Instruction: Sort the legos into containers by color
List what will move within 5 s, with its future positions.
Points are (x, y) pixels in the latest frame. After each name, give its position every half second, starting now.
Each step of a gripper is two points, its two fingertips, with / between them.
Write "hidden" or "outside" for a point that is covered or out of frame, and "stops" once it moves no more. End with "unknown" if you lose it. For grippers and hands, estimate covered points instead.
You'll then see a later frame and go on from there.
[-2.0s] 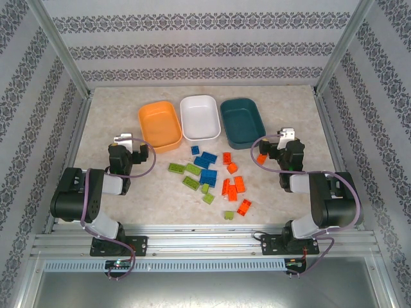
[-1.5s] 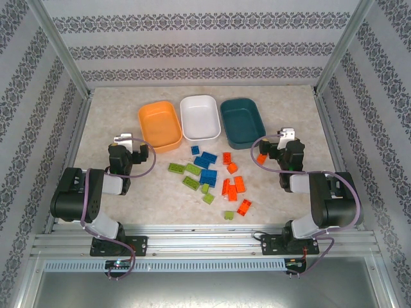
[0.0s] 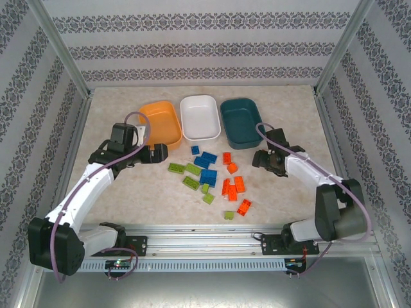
orange lego brick: hidden hidden (262, 157) hidden hidden (237, 126) (235, 127) stops
robot's left gripper: (144, 152)/(165, 151) (144, 153)/(165, 153) (144, 154)/(165, 154) (144, 154)/(165, 154) (144, 154)/(165, 154) (147, 155)/(167, 155) (149, 156)/(169, 157) (158, 159)/(176, 161) (163, 162)/(180, 165) stops
robot's right gripper: (258, 162)/(274, 167) (255, 157)/(267, 160) (258, 158)/(264, 159) (265, 160)/(271, 162) (265, 147)/(271, 149) (236, 123)/(242, 125) (232, 125)/(243, 128) (240, 166)/(256, 167) (241, 204)/(258, 204) (238, 202)/(252, 203) (237, 206)/(252, 207)

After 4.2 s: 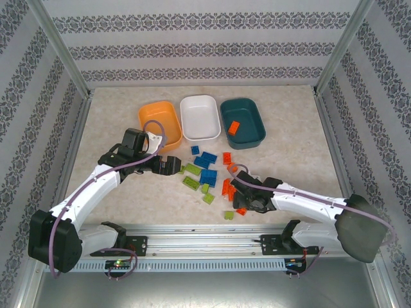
orange lego brick: (244, 207) (246, 209) (247, 211) (247, 207) (247, 188) (247, 154) (239, 130) (239, 133) (238, 136) stops
robot's left gripper: (163, 161)/(180, 165) (162, 161)/(180, 165) (161, 161)/(179, 165) (160, 161)/(178, 165) (160, 160)/(178, 164) (160, 161)/(178, 165) (162, 162)/(180, 166) (162, 162)/(180, 167) (171, 170)/(188, 179) (173, 174)/(190, 184) (173, 174)/(190, 184)
robot's right gripper: (238, 202)/(254, 203) (237, 204)/(252, 205) (240, 206)/(252, 207) (244, 206)/(251, 207) (242, 183)/(249, 184) (244, 144)/(250, 145) (235, 127)/(241, 128) (232, 132)/(245, 133) (235, 180)/(249, 179) (235, 180)/(247, 180) (239, 180)/(249, 180)

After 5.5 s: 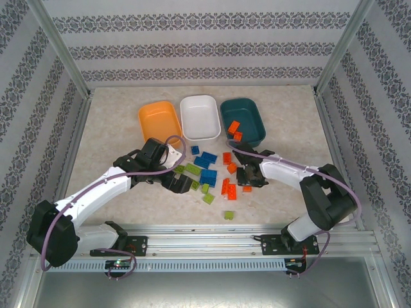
orange lego brick: (247, 184) (244, 152) (234, 131) (232, 134) (229, 137) stops
robot's left gripper: (173, 175)/(189, 185) (172, 174)/(189, 185) (170, 172)/(187, 183) (168, 171)/(186, 182) (167, 169)/(185, 180) (167, 169)/(185, 180) (168, 169)/(186, 180) (168, 169)/(186, 180) (168, 169)/(186, 181) (168, 169)/(186, 181) (163, 167)/(182, 179)
robot's right gripper: (243, 182)/(249, 182) (240, 150)/(247, 150) (231, 129)/(236, 129) (229, 131)/(241, 133) (225, 148)/(240, 149) (225, 198)/(242, 196) (222, 207)/(238, 205) (221, 213)/(235, 211) (224, 217)/(235, 215) (218, 210)/(228, 208) (210, 179)/(219, 178)

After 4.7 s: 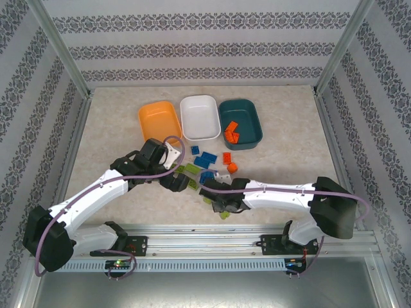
small green lego brick: (224, 214) (224, 214) (224, 214) (224, 214) hidden hidden hidden hidden (172, 141) hidden hidden
robot's left gripper: (168, 169)/(186, 181) (160, 164)/(180, 176) (159, 164)/(179, 176) (159, 164)/(179, 176) (159, 164)/(179, 176) (158, 163)/(178, 175) (136, 151)/(161, 161) (136, 152)/(161, 161) (139, 153)/(163, 163) (126, 148)/(153, 157) (128, 149)/(154, 158)
robot's right gripper: (218, 203)/(228, 202) (202, 168)/(212, 167) (217, 205)/(232, 201) (216, 215)/(231, 210) (218, 215)/(225, 212) (217, 203)/(224, 201) (189, 144)/(196, 144) (166, 129)/(173, 129) (173, 136)/(185, 135) (174, 160)/(186, 153) (174, 167)/(184, 157)

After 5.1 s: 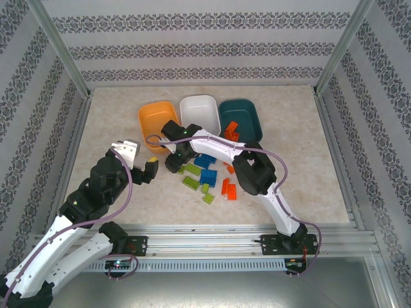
long green lego brick: (177, 168) (176, 168) (175, 168) hidden hidden hidden hidden hidden (168, 135) (169, 127) (170, 121)
robot's right gripper: (174, 168)/(184, 158) (173, 168)/(182, 160) (170, 170)/(179, 162) (171, 173)/(178, 167) (177, 174)/(181, 171) (172, 167)/(178, 163) (166, 167)/(178, 161) (174, 164)/(177, 163) (171, 146)/(173, 145) (165, 120)/(171, 119) (166, 120)/(177, 118)

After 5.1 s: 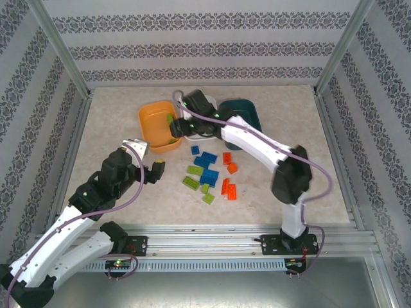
small green lego brick: (208, 198) (208, 198) (209, 199) (209, 199) hidden hidden hidden hidden (157, 140) (154, 141) (154, 141)
robot's left gripper: (136, 150)/(160, 160) (158, 158)/(178, 171) (159, 158)/(179, 172) (159, 158)/(179, 172) (158, 158)/(178, 171) (158, 159)/(178, 172) (156, 158)/(176, 171) (128, 149)/(155, 157) (127, 148)/(153, 156) (131, 149)/(157, 158) (144, 152)/(168, 164)
robot's right gripper: (175, 129)/(187, 126) (205, 192)/(217, 185) (203, 196)/(215, 189) (203, 198)/(215, 190) (204, 201)/(215, 194) (206, 202)/(215, 195) (206, 193)/(213, 189) (175, 145)/(182, 143) (153, 128)/(162, 127) (166, 131)/(178, 129) (194, 173)/(207, 169)

